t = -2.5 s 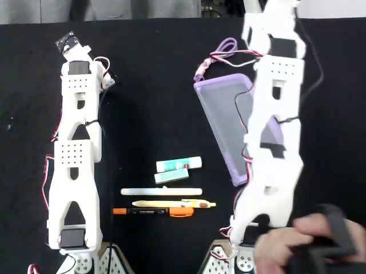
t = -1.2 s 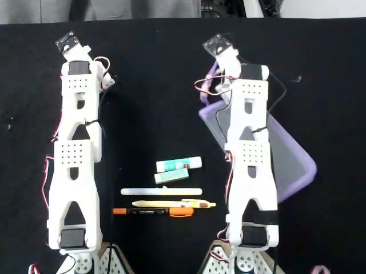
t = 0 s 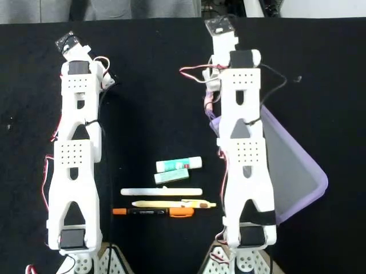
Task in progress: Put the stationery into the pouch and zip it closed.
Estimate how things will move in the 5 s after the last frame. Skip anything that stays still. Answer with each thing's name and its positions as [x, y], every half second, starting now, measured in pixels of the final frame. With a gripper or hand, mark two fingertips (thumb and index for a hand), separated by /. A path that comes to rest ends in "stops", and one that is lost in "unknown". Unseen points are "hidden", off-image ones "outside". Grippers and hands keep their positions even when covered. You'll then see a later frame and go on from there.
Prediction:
purple mesh zipper pouch: [269, 160] [269, 160] [269, 160] [268, 158] [262, 142] [246, 107] [237, 100] [236, 96] [248, 91] [254, 103] [257, 127]
right gripper: [224, 106]/[234, 104] [215, 114]/[226, 113] [209, 119]/[220, 117] [211, 117]/[218, 116] [218, 83]/[225, 82] [223, 35]/[230, 34] [217, 26]/[225, 25] [230, 26]/[238, 25] [273, 29]/[281, 29] [302, 54]/[310, 55] [297, 109]/[305, 108]

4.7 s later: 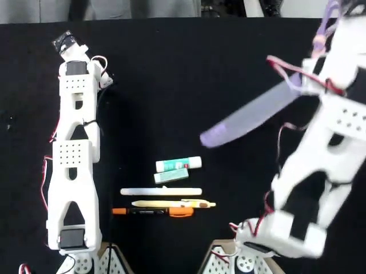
purple mesh zipper pouch: [256, 111] [257, 137] [249, 121] [241, 104] [231, 86] [223, 43] [218, 26] [212, 39] [240, 86] [261, 89] [262, 95]
right gripper: [310, 70]/[318, 71] [289, 136]/[297, 134] [277, 99]/[286, 98] [266, 63]/[274, 62] [253, 23]/[262, 23] outside outside [224, 18]/[232, 17] [280, 43]/[288, 45] [324, 53]/[331, 55] [314, 62]/[322, 64]
hand on the right: outside outside outside outside outside [258, 263]/[255, 243] [256, 266]/[250, 254] outside outside outside outside

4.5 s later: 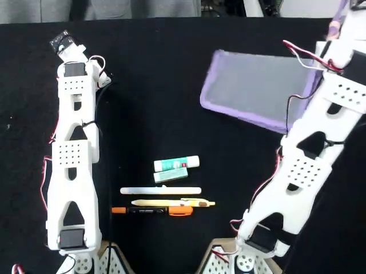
purple mesh zipper pouch: [261, 89] [262, 95] [263, 100] [264, 106] [242, 109] [221, 112] [223, 109] [232, 103] [241, 98] [273, 101] [287, 144]
left gripper: [88, 98]/[94, 99] [88, 98]/[94, 99] [88, 98]/[94, 99] [88, 98]/[94, 99] [88, 98]/[94, 99] [88, 98]/[94, 99] [93, 99]/[99, 100] [100, 100]/[105, 101] [106, 101]/[112, 103] stops
right gripper: [324, 53]/[331, 55] [314, 62]/[322, 64] [305, 71]/[313, 72] [295, 80]/[305, 81] [265, 77]/[275, 77] [235, 74]/[245, 74] [233, 62]/[242, 62] [238, 47]/[247, 47] [244, 33]/[252, 33] [316, 48]/[324, 49] [352, 132]/[358, 137]

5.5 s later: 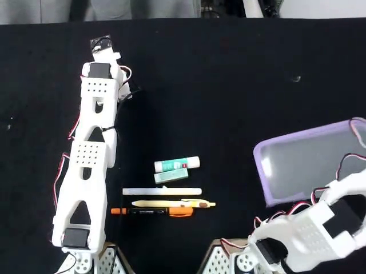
purple mesh zipper pouch: [317, 161] [269, 152] [254, 136] [252, 129] [256, 129] [257, 130] [258, 129] [259, 123] [261, 110] [262, 103] [266, 103]
left gripper: [108, 102]/[113, 103] [108, 102]/[113, 103] [127, 104]/[132, 106] [153, 108]/[159, 110] [180, 109]/[187, 112] [207, 135]/[216, 142] [221, 165]/[233, 176] [243, 175]/[257, 187] [223, 148]/[236, 158] [214, 130]/[225, 138] [216, 119]/[226, 125]
right gripper: outside [326, 138]/[332, 142] [311, 106]/[318, 108] [311, 92]/[318, 94] [318, 93]/[325, 95] [320, 94]/[327, 96] [320, 94]/[327, 97] [321, 93]/[328, 95] [321, 96]/[328, 99] [319, 104]/[325, 106] [313, 117]/[320, 117]

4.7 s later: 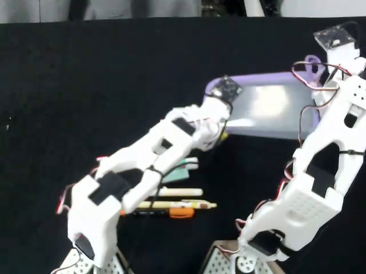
purple mesh zipper pouch: [263, 105] [268, 101] [255, 106] [240, 96] [225, 94] [218, 96] [213, 99] [214, 101] [214, 103] [213, 102] [212, 100]
left gripper: [216, 128]/[228, 135] [216, 113]/[225, 118] [204, 104]/[212, 108] [202, 110]/[214, 116] [184, 113]/[200, 121] [168, 112]/[190, 120] [158, 112]/[185, 121] [173, 116]/[200, 124] [181, 123]/[208, 131] [181, 121]/[209, 130] [186, 123]/[212, 131]
right gripper: [316, 111]/[323, 112] [311, 120]/[317, 120] [280, 123]/[287, 121] [250, 116]/[257, 114] [234, 110]/[240, 107] [224, 110]/[231, 107] [216, 110]/[223, 108] [217, 114]/[225, 112] stops

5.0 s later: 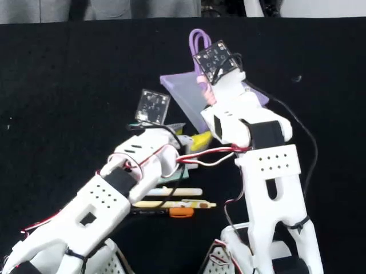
purple mesh zipper pouch: [212, 100] [208, 93] [207, 80] [206, 81] [201, 80] [195, 79] [193, 79] stops
left gripper: [186, 123]/[212, 131] [184, 108]/[205, 115] [180, 106]/[201, 113] [181, 101]/[189, 105] [171, 98]/[179, 102] [162, 95]/[168, 99] [158, 94]/[163, 98] stops
right gripper: [217, 115]/[225, 112] [217, 116]/[224, 113] [216, 116]/[224, 114] [216, 116]/[225, 114] [236, 113]/[250, 111] [257, 110]/[275, 109] [254, 114]/[274, 110] [218, 127]/[237, 119] [213, 130]/[226, 123] [220, 127]/[228, 124] [242, 119]/[248, 117]

